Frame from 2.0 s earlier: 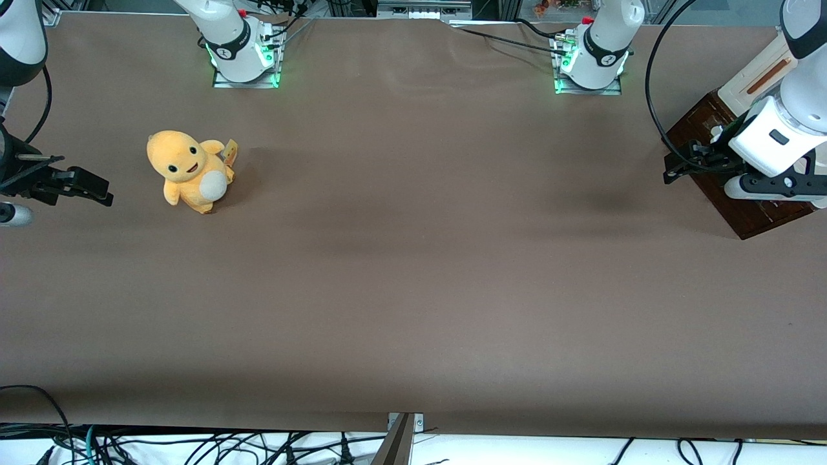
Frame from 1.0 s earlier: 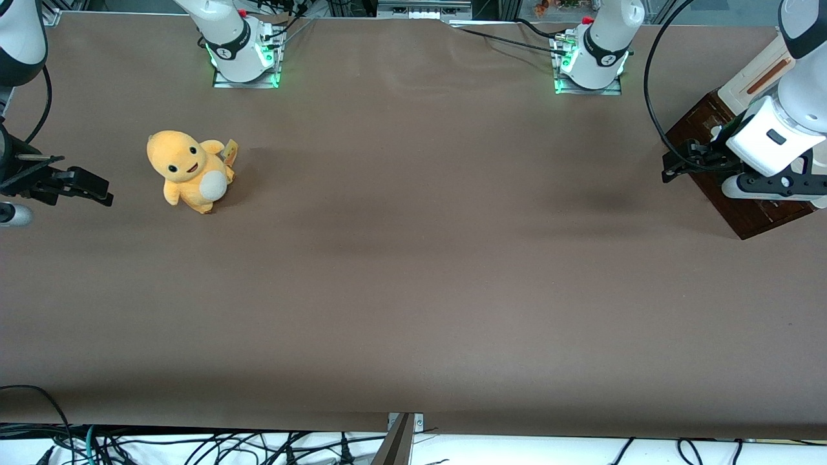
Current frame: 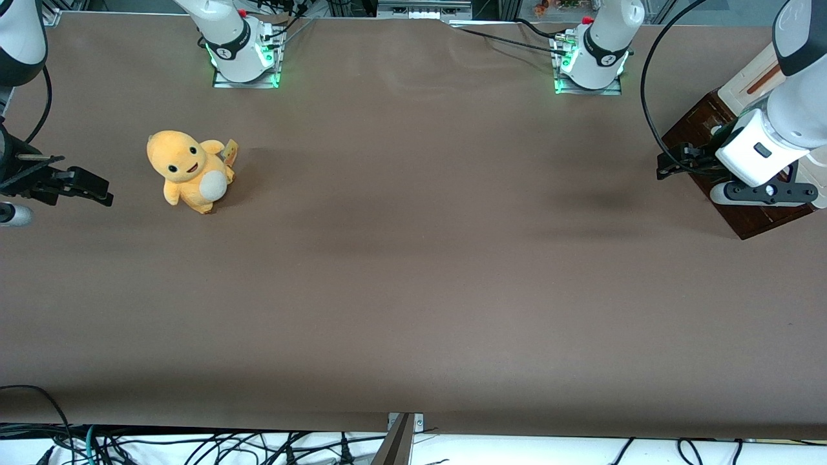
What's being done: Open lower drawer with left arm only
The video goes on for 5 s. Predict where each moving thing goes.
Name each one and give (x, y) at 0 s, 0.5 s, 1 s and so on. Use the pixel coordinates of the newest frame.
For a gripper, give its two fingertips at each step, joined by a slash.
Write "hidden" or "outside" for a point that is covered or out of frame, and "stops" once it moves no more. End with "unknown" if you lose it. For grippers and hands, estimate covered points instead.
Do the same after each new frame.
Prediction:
gripper: (659, 174)/(708, 176) (676, 162)/(729, 161) (697, 171)/(753, 163) (691, 179)/(735, 167) (689, 159)/(719, 144) (708, 165)/(734, 152) (722, 160)/(742, 150) (731, 158)/(737, 155) (731, 158)/(737, 155) (731, 158)/(737, 155) (725, 162)/(731, 159)

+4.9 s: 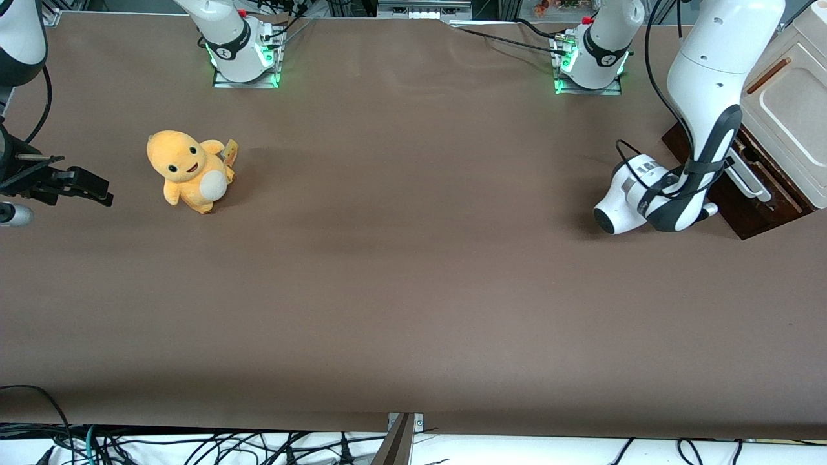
wooden lower drawer with white handle: (773, 151) (769, 153) (760, 157) (754, 160) (748, 163) (745, 165) stops
gripper: (726, 161)/(732, 158) (723, 163)/(728, 160) (714, 168)/(720, 165) (710, 171)/(715, 168) (702, 174)/(707, 171) (701, 174)/(707, 171) (697, 175)/(702, 172) (695, 175)/(701, 172) (681, 180)/(705, 168) (677, 185)/(703, 171) (657, 190)/(685, 177)

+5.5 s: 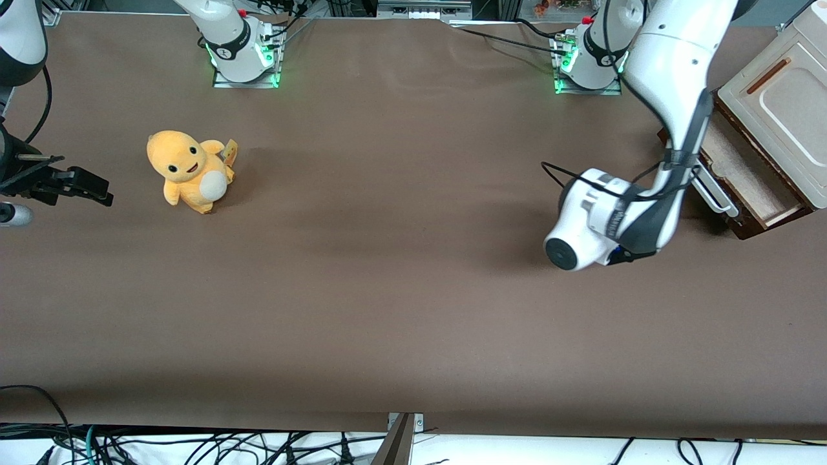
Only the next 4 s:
gripper: (629, 202)/(664, 189) (612, 229)/(652, 219) (608, 227)/(653, 221) (672, 203)/(721, 204) (664, 178)/(714, 180) (683, 171)/(734, 172) (673, 154)/(724, 155) stops

